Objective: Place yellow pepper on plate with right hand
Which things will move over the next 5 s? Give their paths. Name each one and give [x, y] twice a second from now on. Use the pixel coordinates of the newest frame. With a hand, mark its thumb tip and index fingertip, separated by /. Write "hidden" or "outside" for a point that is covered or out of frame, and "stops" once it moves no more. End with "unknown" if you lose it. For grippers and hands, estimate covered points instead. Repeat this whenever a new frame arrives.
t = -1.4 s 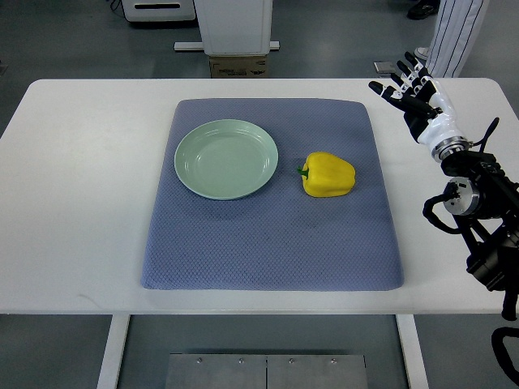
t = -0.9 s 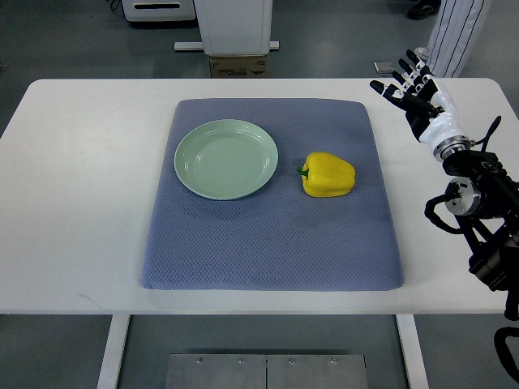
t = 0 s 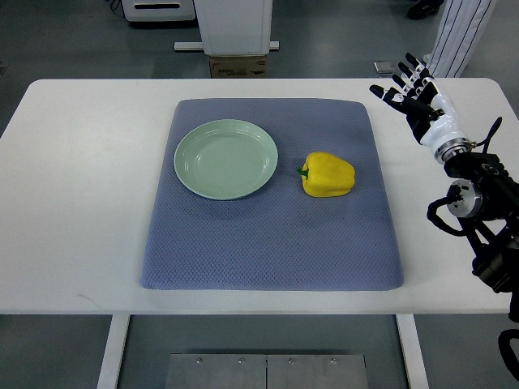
yellow bell pepper: [328, 174] [328, 174] [328, 174] [328, 174] [328, 174] [328, 174] [328, 174] [329, 174] [331, 157] [287, 133] [245, 133]
black and white robot hand: [371, 88]/[407, 54] [368, 86]/[404, 52] [365, 85]/[400, 51] [356, 97]/[385, 46] [321, 143]/[327, 72] [318, 176]/[310, 104] [324, 203]/[307, 135] [320, 198]/[306, 148] [317, 176]/[307, 136] [272, 152]/[264, 109] [230, 152]/[222, 109]

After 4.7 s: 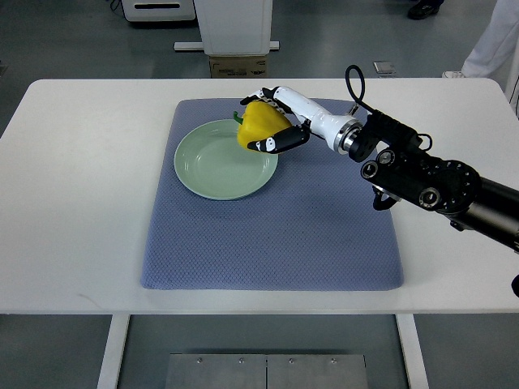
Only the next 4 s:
yellow bell pepper: [264, 126] [234, 137] [233, 146] [239, 163] [245, 170] stops
black and white robot hand: [248, 146]/[241, 102] [218, 156]/[210, 114] [217, 164]/[209, 122] [224, 180]/[217, 140] [227, 185]/[221, 121] [223, 154]/[231, 84] [269, 123]/[290, 68] [330, 95]/[362, 59] [368, 77]/[408, 53]

